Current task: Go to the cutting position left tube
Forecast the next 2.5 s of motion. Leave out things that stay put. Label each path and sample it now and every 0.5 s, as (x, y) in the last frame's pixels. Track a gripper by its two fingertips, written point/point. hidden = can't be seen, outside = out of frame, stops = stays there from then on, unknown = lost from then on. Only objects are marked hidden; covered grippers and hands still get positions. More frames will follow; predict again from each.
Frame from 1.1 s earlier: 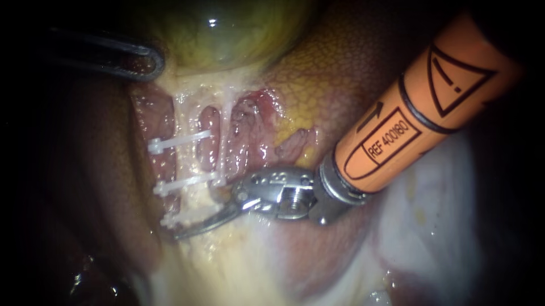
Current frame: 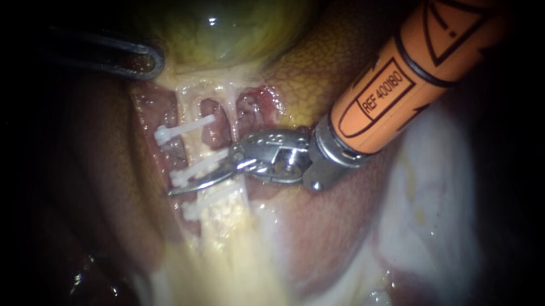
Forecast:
right gripper: (168, 194)/(176, 162) (173, 176)/(183, 140) (190, 173)/(189, 135) (176, 179)/(176, 140) (166, 182)/(150, 141) (159, 184)/(134, 141)

